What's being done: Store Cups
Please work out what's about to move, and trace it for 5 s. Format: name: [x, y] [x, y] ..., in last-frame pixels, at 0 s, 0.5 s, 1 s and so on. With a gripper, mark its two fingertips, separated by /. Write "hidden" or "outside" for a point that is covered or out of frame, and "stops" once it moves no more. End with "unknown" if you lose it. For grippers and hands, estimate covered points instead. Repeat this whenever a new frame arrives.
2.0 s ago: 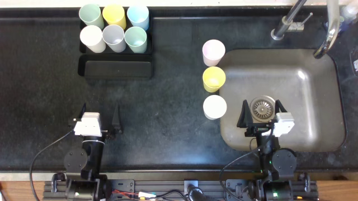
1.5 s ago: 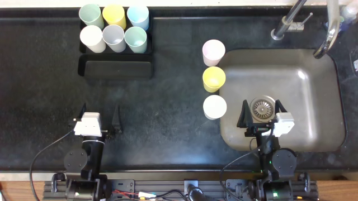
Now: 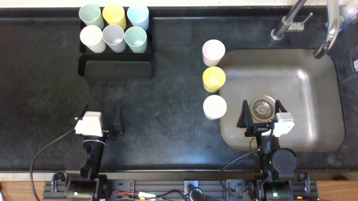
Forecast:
pink cup: [214, 52] [214, 52] [214, 52] [214, 52] [211, 51] [195, 42] [125, 21] [76, 59] [79, 60] [85, 60] [88, 60]
robot's left gripper: [88, 103]/[118, 106] [122, 11]/[151, 20] [186, 42]/[214, 41] [186, 50]/[212, 44] [195, 52]/[203, 49] [194, 50]/[195, 50] [78, 29]/[79, 29] [62, 72]/[63, 71] [70, 69]/[71, 69] [72, 68]/[73, 68] [77, 68]/[77, 68]

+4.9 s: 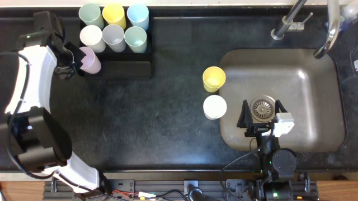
yellow cup: [214, 79] [214, 79] [214, 79] [214, 79] [214, 79] [212, 79] [209, 78] [186, 71] [103, 54] [107, 58] [109, 60]
robot's left gripper: [77, 68]/[77, 68] [74, 72]/[83, 62] [67, 71]/[87, 50] [176, 79]/[204, 73] [184, 80]/[211, 72] [188, 86]/[210, 77] [199, 82]/[200, 82] [174, 72]/[174, 72] [93, 62]/[93, 62] [99, 65]/[100, 64] [103, 67]/[103, 66]

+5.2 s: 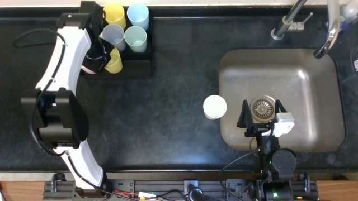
robot's left gripper: [103, 67]/[103, 66] [101, 73]/[112, 58] [83, 67]/[107, 44] [103, 87]/[132, 87] [97, 101]/[126, 105] [92, 102]/[122, 106] stops
robot's right gripper: [247, 102]/[278, 102] [247, 102]/[278, 102] [247, 102]/[278, 102] [247, 102]/[278, 102] [247, 102]/[278, 102] [247, 102]/[278, 102] [247, 102]/[278, 102] [247, 102]/[278, 102] [247, 102]/[278, 102] [249, 104]/[284, 103] [228, 111]/[255, 97]

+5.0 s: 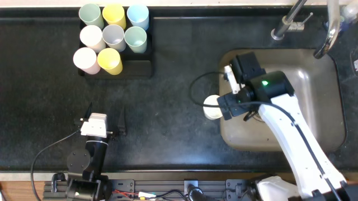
white cup: [215, 107] [216, 107] [218, 107] [205, 77] [164, 58] [141, 57] [140, 59] [140, 65] [142, 65] [142, 63] [143, 66]
robot's right gripper: [228, 111]/[255, 97] [222, 111]/[246, 97] [228, 107]/[237, 102] [228, 89]/[228, 89] [170, 41]/[170, 41] [153, 47]/[153, 47] [149, 56]/[149, 56] [151, 59]/[151, 59] [153, 59]/[153, 59] [153, 56]/[153, 56] [153, 60]/[153, 60]

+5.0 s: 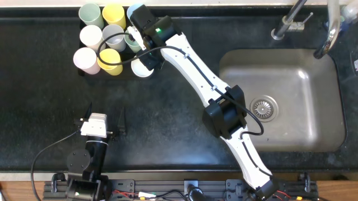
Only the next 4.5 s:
robot's right gripper: [153, 60]/[153, 60] [144, 67]/[163, 49] [157, 27]/[184, 12] [257, 63]/[300, 60] [267, 125]/[303, 131] [267, 106]/[300, 114] [269, 97]/[299, 105] [267, 98]/[296, 107] [266, 98]/[296, 107] [248, 101]/[278, 102]

